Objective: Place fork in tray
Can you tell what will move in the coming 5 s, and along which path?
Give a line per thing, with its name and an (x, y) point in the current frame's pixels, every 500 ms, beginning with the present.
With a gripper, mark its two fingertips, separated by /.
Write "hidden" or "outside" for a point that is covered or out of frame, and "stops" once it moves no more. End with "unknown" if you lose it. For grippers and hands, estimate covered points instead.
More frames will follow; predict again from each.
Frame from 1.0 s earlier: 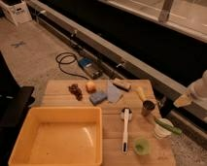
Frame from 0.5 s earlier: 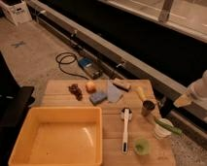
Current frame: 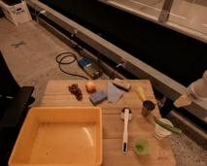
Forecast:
metal fork: (153, 106) (153, 106) (153, 106) (153, 106) (153, 106) (153, 106) (153, 106) (153, 106) (154, 106) (153, 105) (156, 101)
robot's right gripper: (176, 104)/(189, 91) (176, 104)/(189, 91) (176, 104)/(189, 91) (175, 104)/(188, 90) (167, 103)/(178, 90) (160, 107)/(169, 94) (156, 106)/(165, 94) (156, 104)/(163, 95) (160, 100)/(160, 99) (159, 100)/(160, 99) (162, 97)/(163, 96)

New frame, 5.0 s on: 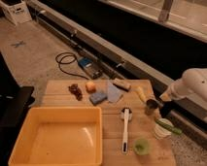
metal fork: (156, 101) (163, 91) (160, 86) (140, 90) (126, 99) (125, 99) (100, 107) (79, 114) (64, 121) (64, 123) (59, 136)
robot's right gripper: (162, 97)/(163, 96) (169, 85)/(170, 84) (171, 77)/(172, 76) (150, 81)/(151, 80) (134, 90)/(134, 89) (132, 90)/(132, 89) (107, 94)/(108, 93) (78, 104)/(78, 103) (68, 109)/(68, 107) (67, 110)/(67, 108) (62, 123)/(62, 121)

